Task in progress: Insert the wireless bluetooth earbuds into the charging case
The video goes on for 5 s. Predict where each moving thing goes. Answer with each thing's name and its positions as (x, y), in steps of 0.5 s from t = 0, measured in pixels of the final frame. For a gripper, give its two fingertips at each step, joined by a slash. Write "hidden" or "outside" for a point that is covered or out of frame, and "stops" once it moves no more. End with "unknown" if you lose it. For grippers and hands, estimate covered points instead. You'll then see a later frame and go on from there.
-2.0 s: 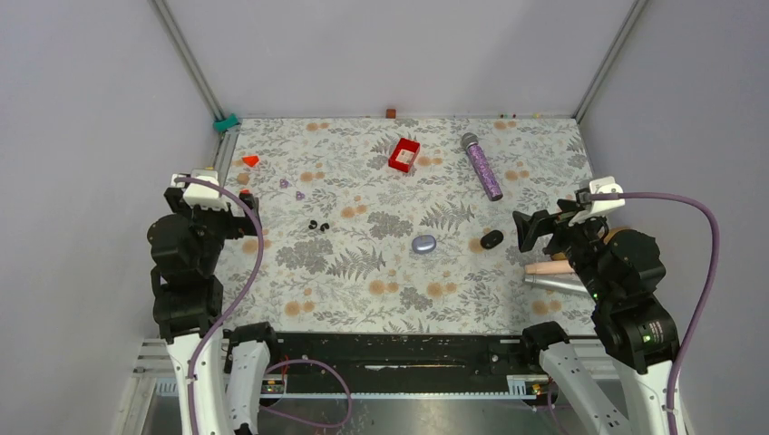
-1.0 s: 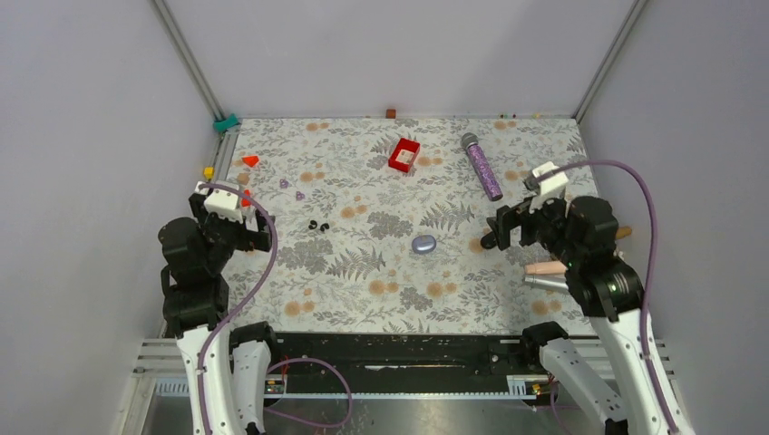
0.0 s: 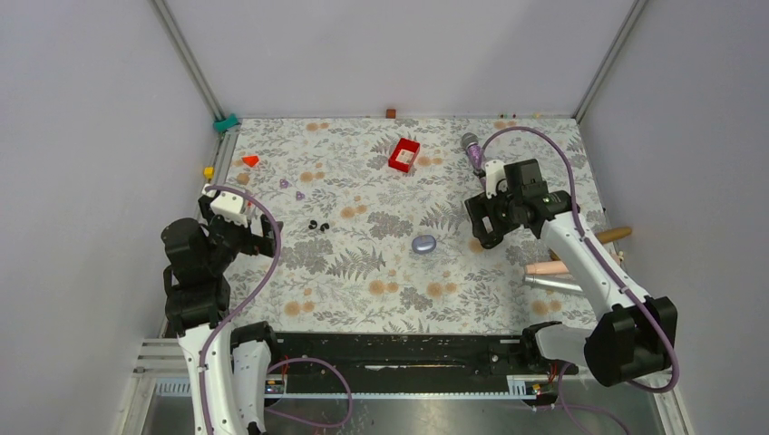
purple earbud: (284, 183) (284, 183) (284, 183) (284, 183) (284, 183) (284, 183) (284, 183) hidden hidden hidden (382, 225)
robot's left gripper: (244, 209)/(282, 221) (244, 210)/(282, 222) (245, 210)/(282, 222) (232, 199)/(270, 205) (256, 173)/(287, 172) (267, 183)/(289, 180) (271, 186)/(291, 183) (281, 184)/(285, 183) (305, 185)/(307, 186) (378, 195)/(382, 197) (385, 197)/(408, 212)
robot's right gripper: (474, 233)/(500, 220) (451, 202)/(465, 198) (436, 225)/(450, 221) (431, 235)/(445, 232) (433, 223)/(447, 218) (432, 222)/(445, 217) (431, 222)/(445, 217) (431, 222)/(444, 218) (431, 223)/(444, 218) (433, 221)/(447, 216) (444, 209)/(459, 204)

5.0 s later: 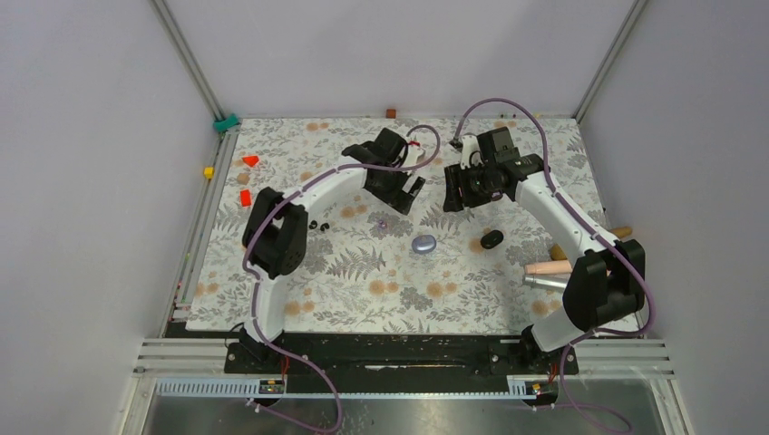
purple earbud: hidden hidden (299, 195) (299, 195) hidden hidden hidden (405, 175) stops
robot's left gripper: (382, 196)/(407, 211) (284, 174)/(315, 174) (289, 200)/(312, 200) (297, 198)/(307, 198) (302, 198)/(306, 198) (369, 201)/(372, 203) (398, 193)/(417, 209) (350, 180)/(377, 196) (292, 203)/(322, 214) (283, 201)/(314, 211) (285, 201)/(315, 211)
robot's right gripper: (444, 209)/(459, 205) (444, 210)/(459, 206) (444, 210)/(459, 206) (444, 210)/(459, 206) (444, 210)/(459, 206) (456, 198)/(472, 194) (474, 184)/(493, 179) (462, 195)/(480, 190) (438, 220)/(449, 217) (424, 247)/(433, 242) (424, 256)/(434, 252)

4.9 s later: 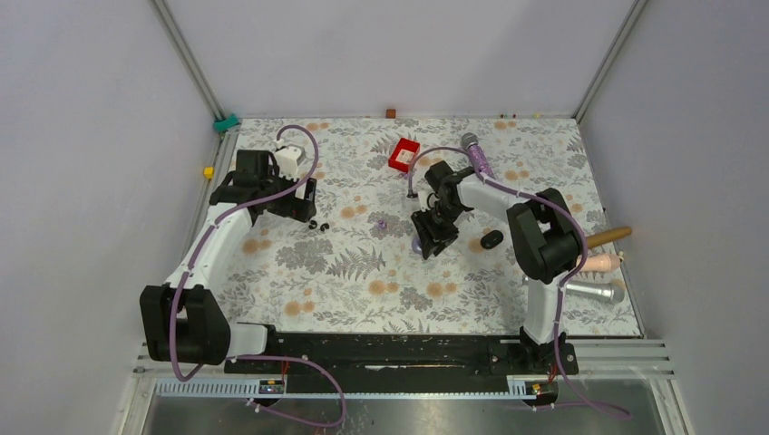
lavender charging case: (422, 243) (418, 242) (417, 240) (416, 239) (414, 235) (410, 231) (412, 224) (413, 218) (411, 220) stops
robot's left gripper: (284, 201)/(315, 211) (286, 201)/(316, 211) (286, 201)/(316, 211) (287, 201)/(317, 211) (287, 201)/(317, 211) (290, 202)/(320, 211) (328, 187)/(352, 200) (385, 195)/(397, 213) (401, 217)/(405, 234) (404, 229)/(406, 239) (404, 232)/(405, 238)
robot's right gripper: (425, 258)/(435, 254) (419, 251)/(432, 246) (413, 244)/(428, 239) (413, 241)/(427, 239) (412, 238)/(425, 238) (411, 235)/(419, 236) (416, 222)/(423, 220) (417, 223)/(422, 219) (415, 225)/(419, 220) (412, 227)/(416, 222) (410, 231)/(414, 225)

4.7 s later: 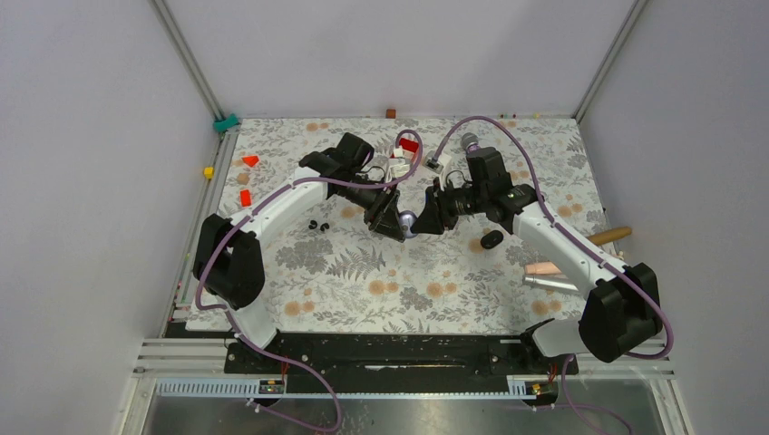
lavender charging case: (407, 224) (408, 225) (408, 227) (401, 221) (388, 211) (380, 206) (382, 206) (383, 207) (384, 210) (384, 213) (375, 206)
robot's left gripper: (404, 231)/(406, 239) (405, 233)/(406, 240) (405, 236)/(406, 240) (405, 237)/(405, 242) (395, 227)/(395, 232) (378, 224)/(379, 230) (386, 218)/(387, 222) (387, 212)/(388, 218) (390, 220)/(389, 225) (390, 221)/(389, 227) (391, 226)/(390, 232)
robot's right gripper: (411, 229)/(415, 224) (410, 231)/(414, 225) (409, 233)/(414, 225) (412, 230)/(418, 219) (422, 218)/(431, 207) (398, 212)/(408, 191) (392, 215)/(403, 199) (393, 219)/(403, 202) (391, 220)/(398, 204) (390, 215)/(400, 200) (397, 203)/(412, 187)

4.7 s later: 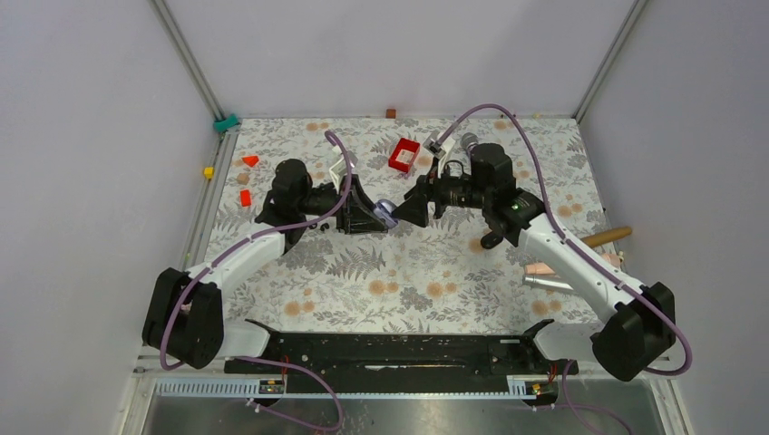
lavender charging case: (384, 213) (366, 200) (348, 188) (340, 190) (340, 195) (340, 200) stops
robot's left gripper: (390, 222)/(389, 227) (390, 228)/(389, 234) (358, 199)/(359, 206) (343, 207)/(343, 213) stops
robot's right gripper: (393, 211)/(405, 195) (401, 198)/(418, 182) (400, 165)/(418, 157) (398, 167)/(407, 164) (406, 175)/(414, 173) (404, 172)/(414, 170) (402, 173)/(415, 171) (398, 171)/(407, 171) (399, 174)/(404, 175) (405, 174)/(410, 176) (411, 180)/(414, 181)

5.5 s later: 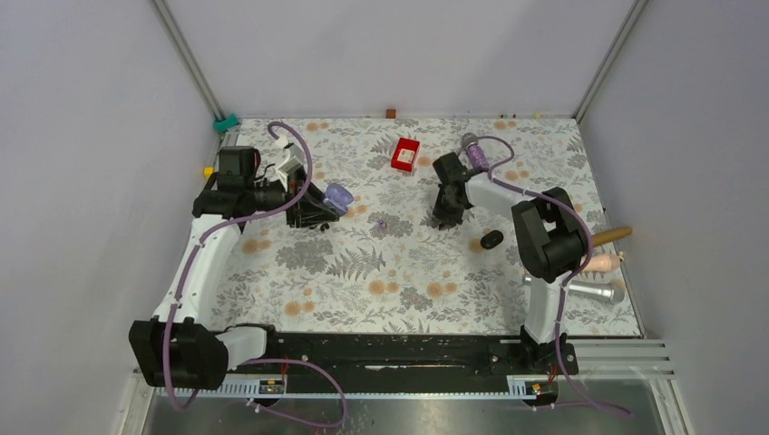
lavender charging case: (336, 198) (332, 210) (329, 211) (327, 212) stops
robot's left gripper: (339, 208)/(339, 215) (333, 218)/(334, 227) (332, 222)/(333, 230) (330, 223)/(332, 231) stops
robot's right gripper: (436, 226)/(440, 227) (419, 211)/(431, 215) (420, 202)/(430, 200) (443, 221)/(447, 220) (439, 227)/(441, 226) (433, 231)/(434, 231) (425, 241)/(426, 241) (428, 240)/(429, 239) (426, 228)/(430, 228) (422, 231)/(427, 231) (419, 233)/(424, 233)

